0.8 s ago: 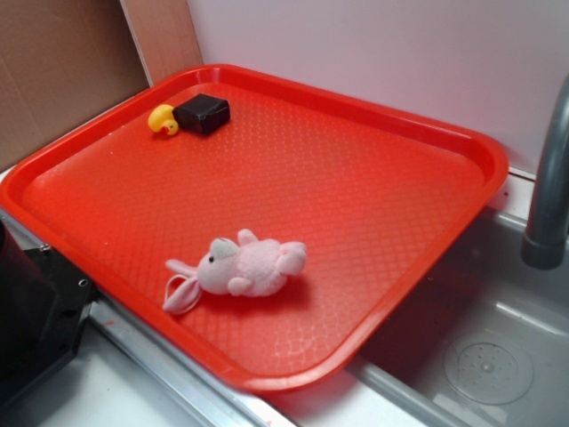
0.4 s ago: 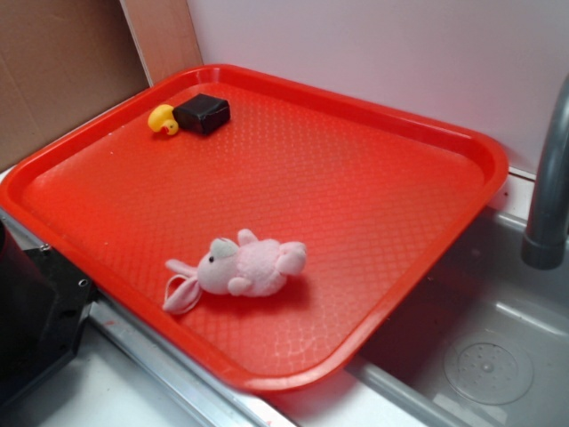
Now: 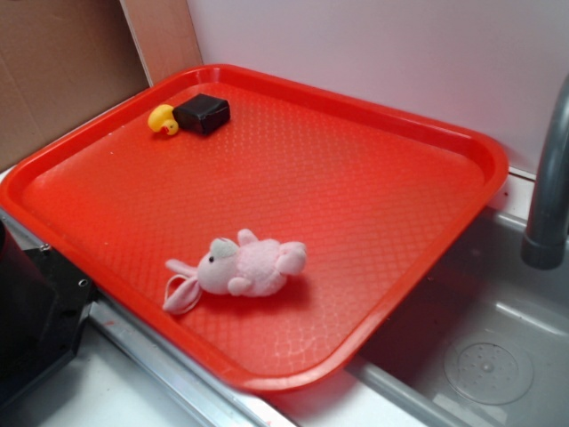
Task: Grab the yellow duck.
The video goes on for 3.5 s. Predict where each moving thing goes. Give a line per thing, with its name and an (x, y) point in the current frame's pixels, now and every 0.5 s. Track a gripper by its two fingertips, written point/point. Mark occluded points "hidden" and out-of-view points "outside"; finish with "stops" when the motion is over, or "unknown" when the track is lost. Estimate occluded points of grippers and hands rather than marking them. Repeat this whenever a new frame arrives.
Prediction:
yellow rubber duck: (163, 120) (163, 120) (163, 120) (163, 120) (163, 120) hidden (137, 117) (123, 89)
robot's right gripper: outside (21, 20)/(53, 39) (85, 52)/(109, 79) (117, 77)/(141, 108) (144, 96)/(163, 123) (172, 113)/(188, 138) (167, 117)/(182, 136) (120, 87)/(152, 109)

